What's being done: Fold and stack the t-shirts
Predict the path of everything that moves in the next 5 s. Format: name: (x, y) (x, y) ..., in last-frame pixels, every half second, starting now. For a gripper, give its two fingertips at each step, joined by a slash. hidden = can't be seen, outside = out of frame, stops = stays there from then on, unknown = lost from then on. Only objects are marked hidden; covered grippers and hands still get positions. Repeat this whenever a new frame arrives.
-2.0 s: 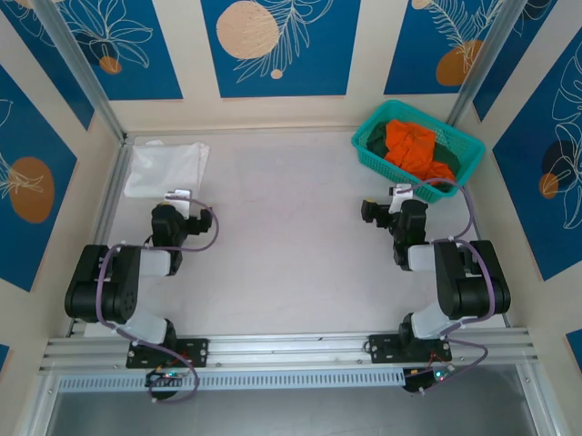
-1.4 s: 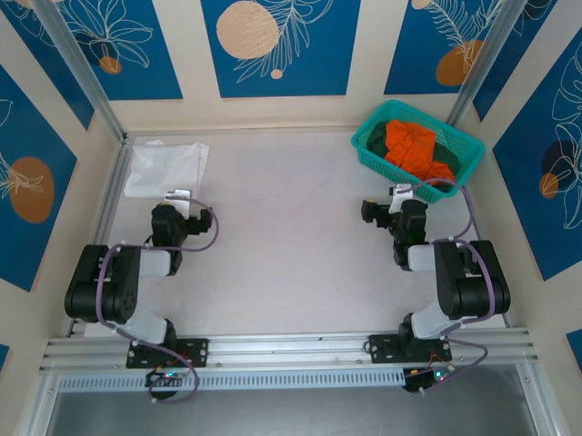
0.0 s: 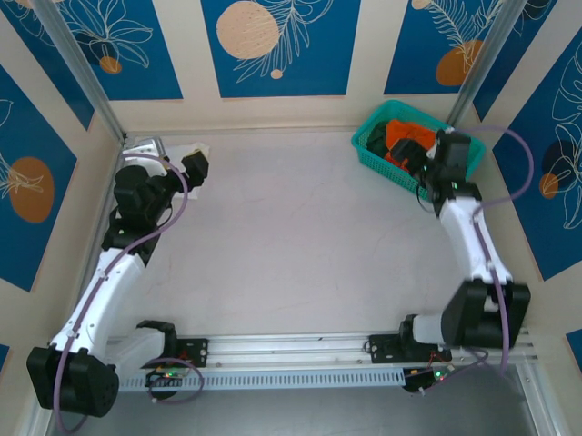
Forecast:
orange t-shirt: (415, 152) (415, 152) (415, 152) (415, 151) (415, 151) (358, 109) (282, 142) (274, 237) (274, 257) stops
robot's left gripper: (169, 158)/(200, 152) (175, 164)/(204, 155) (182, 167)/(208, 156) (186, 169)/(212, 158) (188, 168)/(214, 157) (190, 169)/(215, 158) (192, 171)/(217, 159) (203, 180)/(229, 169) (226, 249)/(245, 241) (243, 251)/(251, 247) (239, 234)/(258, 229)
robot's right gripper: (399, 148)/(419, 165) (406, 150)/(428, 165) (412, 152)/(414, 154) (411, 151)/(416, 155) (413, 134)/(414, 135) (366, 48)/(367, 49) (346, 37)/(350, 37) (360, 193)/(379, 208) (303, 285)/(321, 286) (286, 303)/(291, 303) (297, 285)/(299, 285)

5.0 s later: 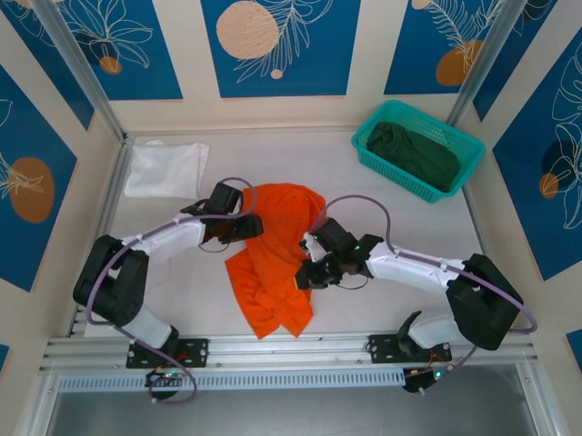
orange t-shirt: (276, 253) (276, 253) (275, 244) (254, 198) (260, 183) (267, 205) (269, 223) (269, 223) (268, 223) (277, 210) (286, 225)
robot's left gripper: (239, 234)/(258, 229) (247, 235)/(250, 235) (243, 160)/(243, 160) (191, 105)/(191, 105) (204, 66)/(204, 66) (188, 139)/(218, 133) (219, 248)/(245, 247) (217, 286)/(236, 283) (231, 285)/(231, 285) (270, 290)/(272, 290) (236, 232)/(260, 225)
robot's right gripper: (297, 285)/(299, 285) (303, 284)/(304, 284) (311, 239)/(312, 239) (317, 191)/(317, 190) (317, 133)/(318, 133) (312, 131)/(331, 138) (328, 251)/(346, 258) (320, 265)/(333, 269) (322, 235)/(323, 235) (348, 142)/(352, 143) (349, 185)/(369, 192)

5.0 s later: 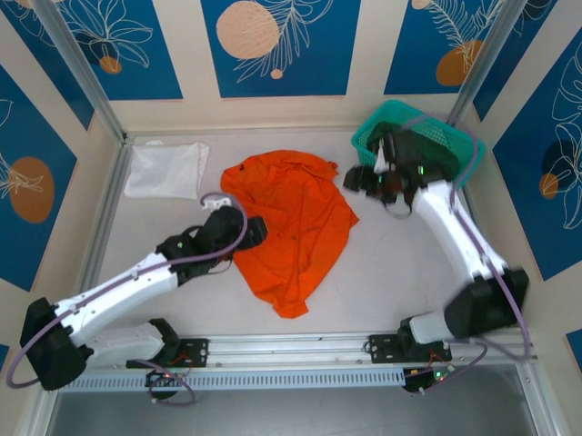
orange t-shirt: (286, 225) (286, 225) (286, 225) (286, 225) (286, 225) (286, 225) (286, 225) (286, 225) (284, 224) (274, 229) (267, 228)
robot's left gripper: (236, 233)/(261, 226) (272, 220)/(295, 221) (275, 213)/(292, 215) (282, 209)/(290, 210) (284, 211)/(284, 211) (281, 207)/(281, 207) (276, 209)/(276, 209) (270, 210)/(270, 210) (242, 182)/(242, 182) (171, 166)/(171, 166) (169, 208)/(169, 208)
robot's right gripper: (350, 183)/(370, 190) (322, 293)/(338, 297) (316, 294)/(333, 297) (317, 295)/(333, 299) (316, 301)/(330, 303) (308, 315)/(318, 315) (301, 312)/(310, 312) (305, 310)/(308, 310) (316, 266)/(317, 266) (349, 231)/(350, 231) (357, 218)/(358, 218)

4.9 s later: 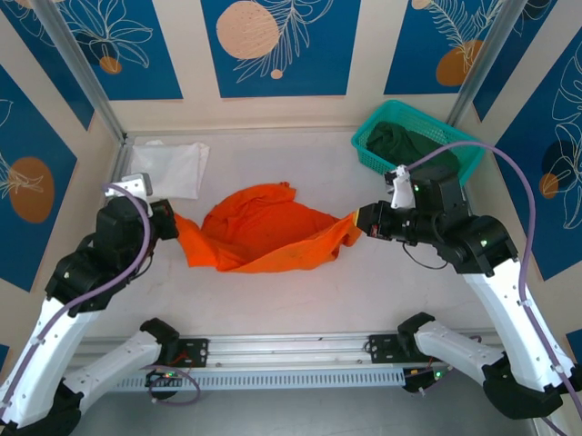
orange t-shirt: (266, 233) (267, 211) (268, 190) (272, 161) (281, 136) (280, 195) (284, 203) (288, 211) (288, 218) stops
robot's left gripper: (165, 202)/(165, 202) (178, 178)/(178, 178) (166, 119)/(166, 119) (189, 119)/(189, 119) (173, 72)/(173, 72) (146, 256)/(167, 244) (178, 246)/(198, 234) (201, 292)/(220, 287) (210, 300)/(229, 295) (222, 185)/(240, 176) (233, 175)/(246, 171)
robot's right gripper: (356, 217)/(357, 217) (346, 153)/(347, 153) (351, 92)/(351, 93) (340, 105)/(341, 106) (367, 66)/(367, 66) (356, 255)/(366, 264) (360, 240)/(370, 250) (344, 270)/(356, 278) (370, 271)/(380, 284) (374, 261)/(384, 275) (345, 271)/(356, 279)

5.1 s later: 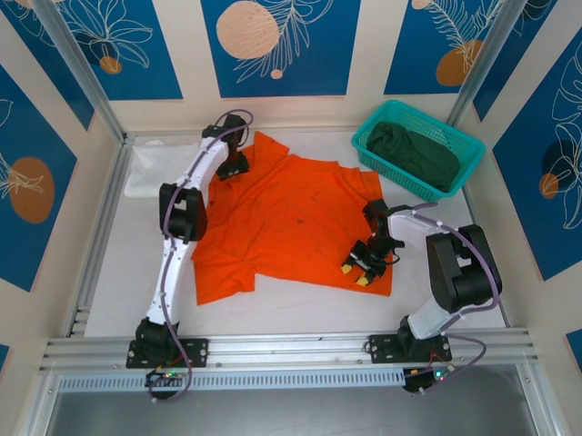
robot's left gripper: (227, 178)/(239, 174) (206, 175)/(219, 171) (201, 177)/(223, 167) (196, 282)/(212, 276) (194, 315)/(211, 305) (195, 314)/(209, 306) (200, 302)/(200, 302) (202, 299)/(202, 299) (205, 326)/(205, 326) (219, 281)/(219, 281) (231, 215)/(231, 215)
robot's right gripper: (347, 272)/(357, 281) (352, 270)/(365, 281) (377, 248)/(390, 266) (390, 284)/(396, 299) (393, 285)/(398, 299) (392, 291)/(394, 295) (393, 290)/(393, 291) (391, 269)/(392, 269) (395, 278)/(395, 279) (392, 264)/(393, 264) (392, 245)/(393, 245)

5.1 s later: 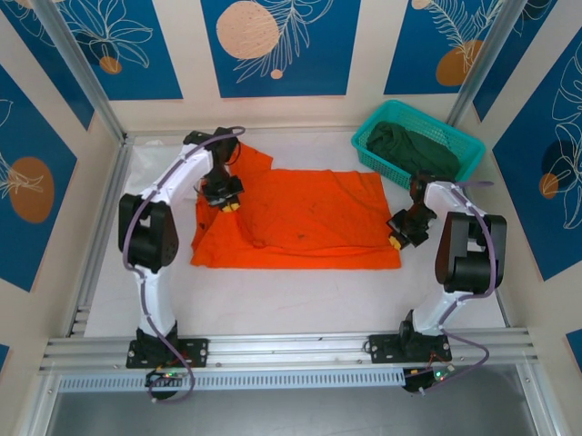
orange t-shirt: (287, 215) (287, 215) (287, 215) (287, 215) (287, 216) (287, 219) (286, 221) (282, 225) (276, 230) (275, 240) (275, 242)
robot's left gripper: (231, 210)/(233, 209) (197, 221)/(217, 214) (190, 279)/(198, 266) (194, 267)/(197, 260) (190, 248)/(190, 248) (186, 272)/(191, 271) (196, 251)/(206, 246) (201, 247)/(206, 244) (184, 261)/(190, 258) (171, 262)/(184, 255) (206, 267)/(215, 264)
robot's right gripper: (395, 245)/(396, 245) (393, 233)/(401, 244) (360, 253)/(369, 264) (358, 258)/(367, 267) (365, 259)/(371, 267) (367, 259)/(373, 268) (370, 257)/(377, 268) (373, 257)/(380, 267) (374, 260)/(380, 273) (374, 258)/(383, 275) (366, 250)/(377, 263)

